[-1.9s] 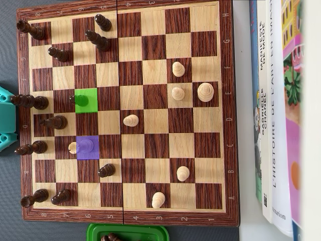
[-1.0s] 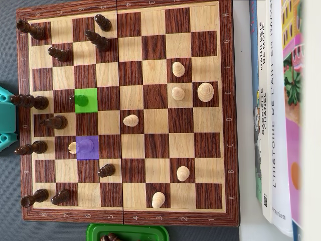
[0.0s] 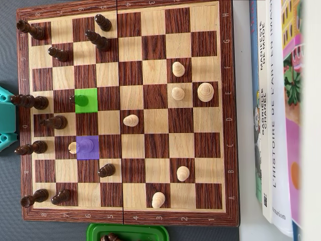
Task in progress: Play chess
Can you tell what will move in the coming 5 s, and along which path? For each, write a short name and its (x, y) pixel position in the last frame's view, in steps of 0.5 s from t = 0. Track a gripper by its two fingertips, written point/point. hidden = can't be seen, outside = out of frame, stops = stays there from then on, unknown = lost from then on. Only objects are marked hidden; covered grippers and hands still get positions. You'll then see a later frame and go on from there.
gripper: outside outside outside outside (74, 121)/(72, 153) (62, 84)/(65, 109) (59, 85)/(62, 107) (67, 86)/(70, 105) (73, 87)/(77, 105) (78, 91)/(81, 109) (77, 93)/(79, 110)

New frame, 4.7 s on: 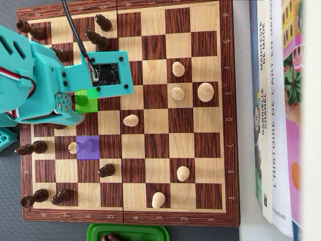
black pawn: (79, 100) (79, 100) (79, 100) (80, 98) (78, 96) hidden hidden (73, 198) hidden hidden (140, 236)
gripper: (80, 91)/(82, 108) (77, 93)/(79, 110) (77, 93)/(78, 103) (76, 93)/(77, 96) (83, 89)/(83, 93) (66, 104)/(66, 108) (61, 147)/(60, 152) (74, 196)/(73, 200) (117, 228)/(116, 232) (133, 235)/(132, 239) (134, 236)/outside

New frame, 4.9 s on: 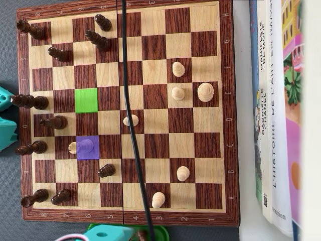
black pawn: (139, 236) (144, 238) (148, 239) (152, 240) stops
gripper: (134, 236)/outside (126, 236)/outside (91, 185)/(90, 199) (74, 149)/(74, 163) (69, 137)/(69, 150) (72, 137)/(73, 153) (75, 136)/(75, 153) (83, 136)/(84, 152) (84, 136)/(84, 152) (83, 137)/(84, 147) (83, 137)/(83, 143)

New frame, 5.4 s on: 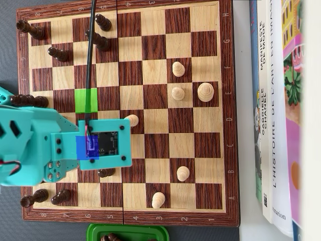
white rook: hidden hidden (80, 109) (79, 106) (79, 102) (78, 98) stops
gripper: (84, 138)/(84, 144) (82, 121)/(83, 128) (82, 101)/(83, 107) (81, 91)/(82, 97) (81, 91)/(82, 97) (81, 91)/(82, 96) (83, 89)/(84, 95) (83, 89)/(85, 97) (84, 89)/(86, 104) (84, 87)/(87, 105) (72, 101)/(72, 123)

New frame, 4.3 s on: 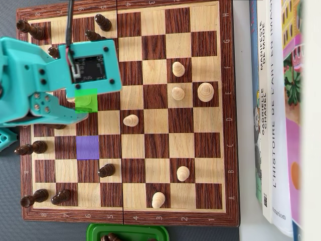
gripper: (85, 87)/(88, 104) (78, 92)/(79, 113) (72, 109)/(72, 132) (87, 108)/(87, 133) (86, 106)/(85, 135) (37, 101)/(34, 138) outside outside outside outside outside

